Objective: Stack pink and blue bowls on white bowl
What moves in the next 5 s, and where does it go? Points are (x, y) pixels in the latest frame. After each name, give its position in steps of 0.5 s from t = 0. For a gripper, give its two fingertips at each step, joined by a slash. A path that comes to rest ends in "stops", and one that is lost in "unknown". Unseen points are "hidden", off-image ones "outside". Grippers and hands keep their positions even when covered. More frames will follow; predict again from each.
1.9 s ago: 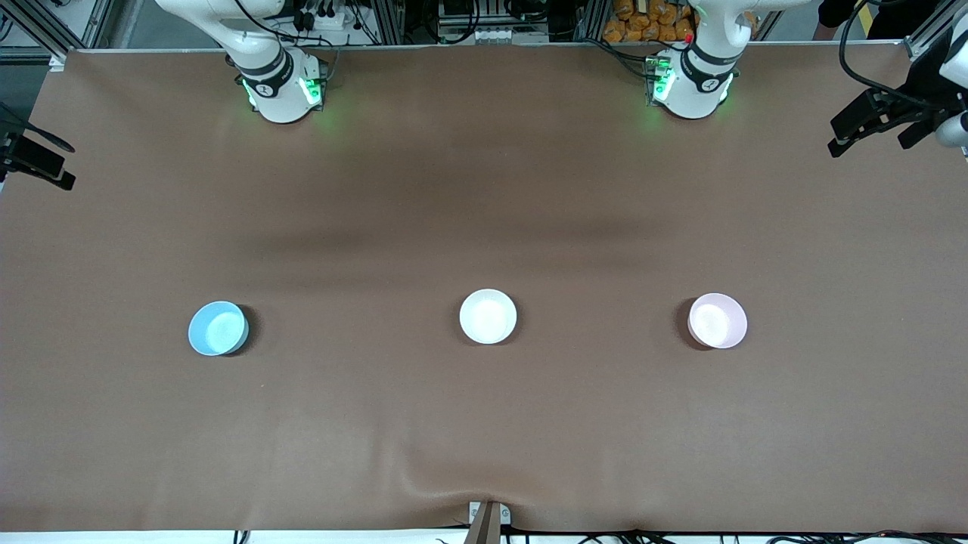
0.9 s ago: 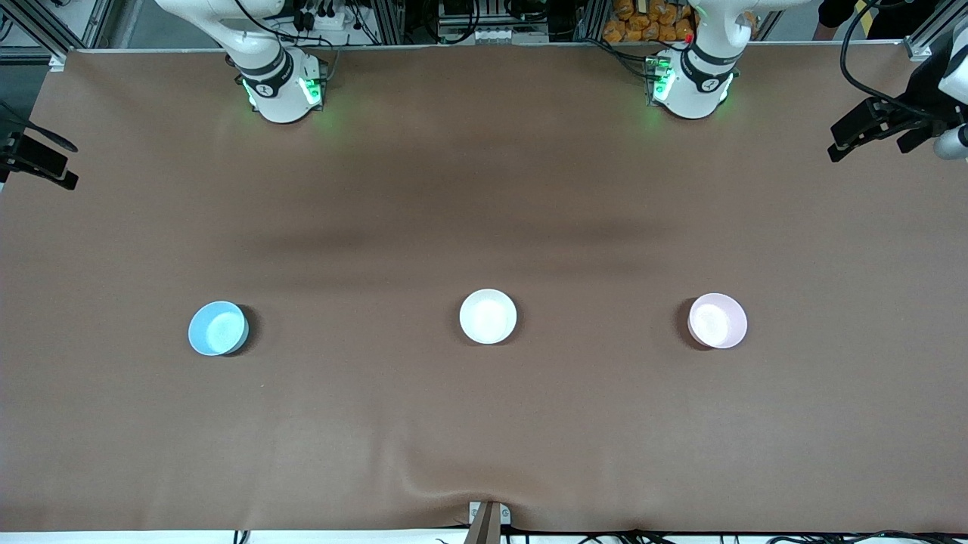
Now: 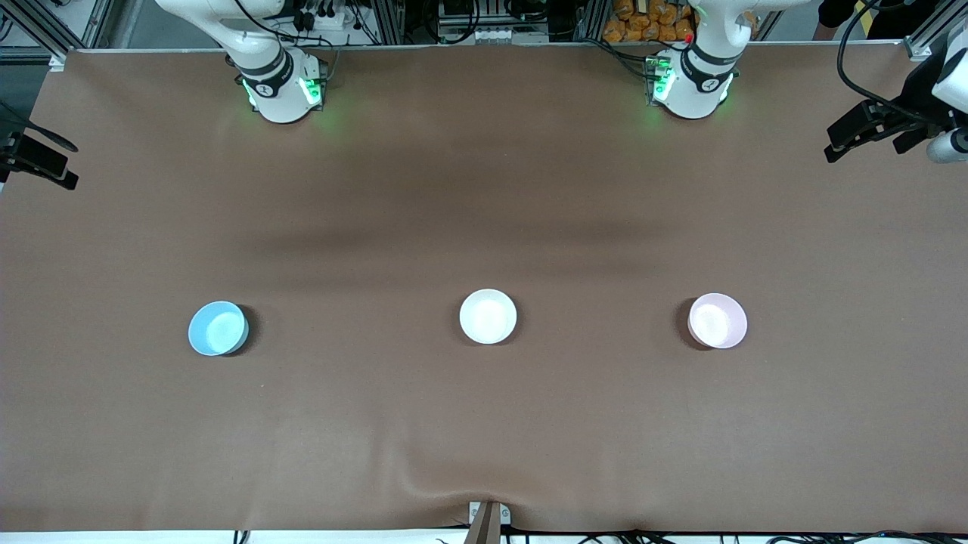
robot's left gripper: (830, 158)/(893, 149) (830, 158)/(892, 149) (829, 160)/(892, 150) (827, 164)/(889, 155) (829, 175)/(889, 165) (821, 190)/(879, 180) (818, 206)/(874, 196) (804, 225)/(858, 216) (791, 234)/(842, 225) (779, 245)/(829, 236) (757, 267)/(801, 258)
robot's right gripper: (10, 177)/(73, 184) (10, 177)/(73, 184) (10, 177)/(73, 184) (12, 175)/(75, 182) (13, 174)/(76, 181) (30, 164)/(92, 169) (36, 155)/(98, 160) (47, 133)/(107, 137) (52, 131)/(111, 136) (97, 182)/(152, 185) (133, 220)/(183, 222)

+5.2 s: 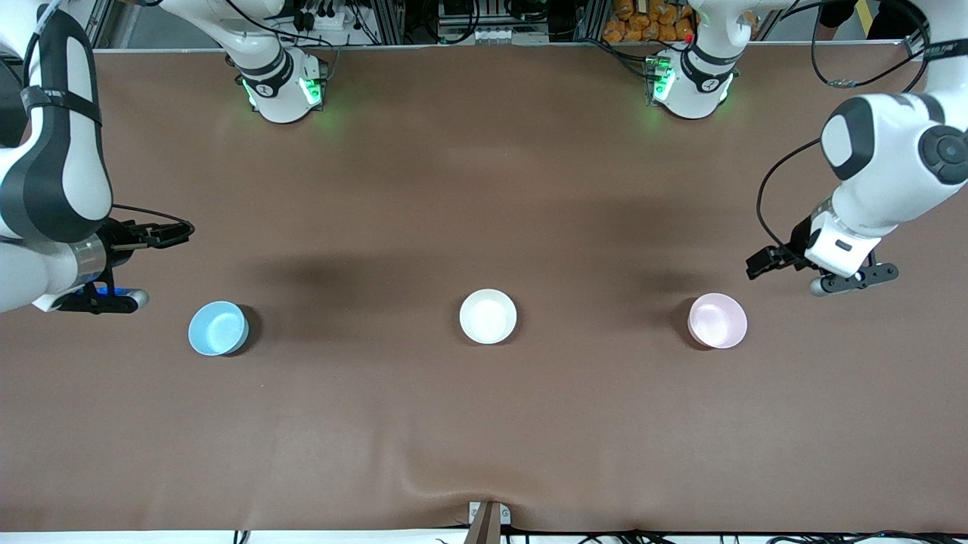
pink bowl: (717, 320) (717, 320) (717, 320) (714, 321) (695, 322) (638, 303) (559, 283) (508, 284) (490, 298) (486, 303) (487, 305)
robot's left gripper: (752, 276)/(794, 267) (733, 311)/(770, 302) (722, 321)/(754, 313) (731, 320)/(740, 317) (722, 321)/(723, 321) (661, 302)/(663, 302) (584, 281)/(585, 281) (529, 280)/(530, 280) (511, 294)/(513, 294) stops
robot's right gripper: (136, 225)/(186, 226) (151, 237)/(199, 237) (158, 253)/(205, 253) (155, 271)/(202, 271) (163, 286)/(209, 286) (175, 302)/(219, 303) (183, 311)/(226, 312) (180, 312)/(223, 313) (167, 320)/(211, 322) (172, 331)/(215, 329) (170, 333)/(210, 328)

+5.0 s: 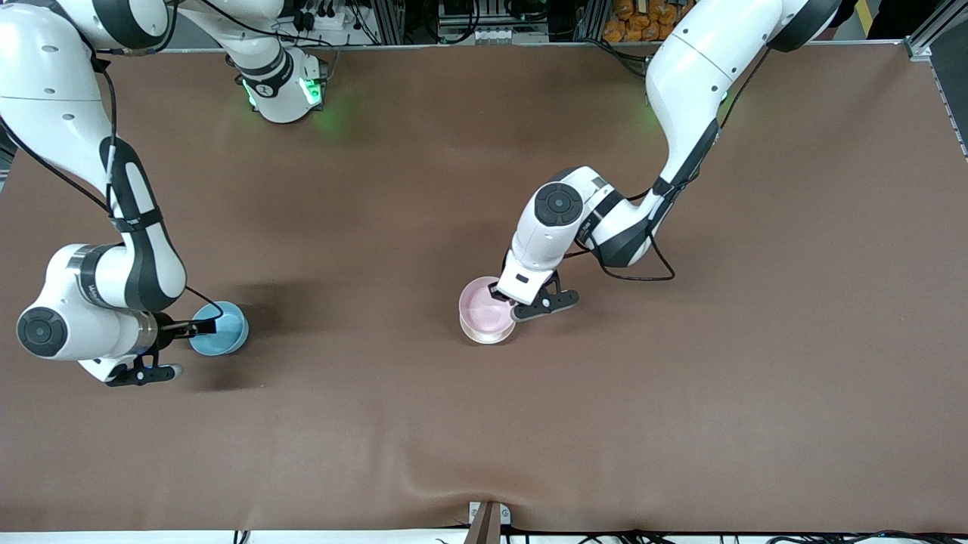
blue bowl: (218, 328) (218, 328) (221, 328) (224, 328) (232, 325) (270, 317) (330, 306) (384, 304) (430, 305) (464, 305) (477, 305)
robot's left gripper: (510, 300)/(511, 300) (513, 303)/(514, 302) (502, 308)/(526, 301) (542, 319)/(585, 306) (615, 306)/(663, 290) (680, 290)/(731, 274) (740, 272)/(791, 255) (763, 238)/(820, 223) (806, 222)/(867, 212) (800, 217)/(861, 207) (800, 217)/(860, 207)
robot's right gripper: (170, 334)/(211, 329) (184, 331)/(222, 327) (188, 329)/(221, 326) (201, 326)/(213, 325) (206, 326)/(207, 326) (243, 322)/(244, 321) (317, 308)/(318, 308) (365, 305)/(366, 306) (412, 301)/(413, 301) (449, 296)/(450, 296) (457, 298)/(458, 298)

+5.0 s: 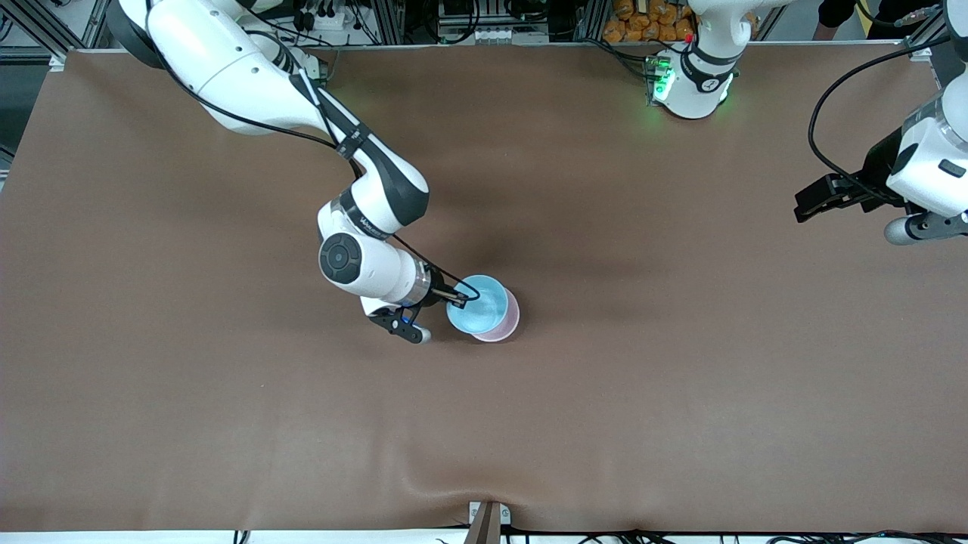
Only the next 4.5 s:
robot's left gripper: (800, 217)/(860, 207) (797, 215)/(856, 205) (796, 213)/(855, 203) (795, 213)/(855, 203) (795, 213)/(854, 203) (794, 213)/(853, 203) (794, 212)/(854, 201) (805, 207)/(866, 197) (799, 201)/(858, 190) (796, 197)/(855, 186)
robot's right gripper: (458, 298)/(459, 298) (469, 295)/(470, 296) (465, 294)/(472, 298) (450, 291)/(479, 305) (445, 300)/(478, 317) (389, 283)/(428, 300) (266, 281)/(316, 284) (97, 241)/(156, 241) (16, 201)/(82, 199) (19, 192)/(83, 190)

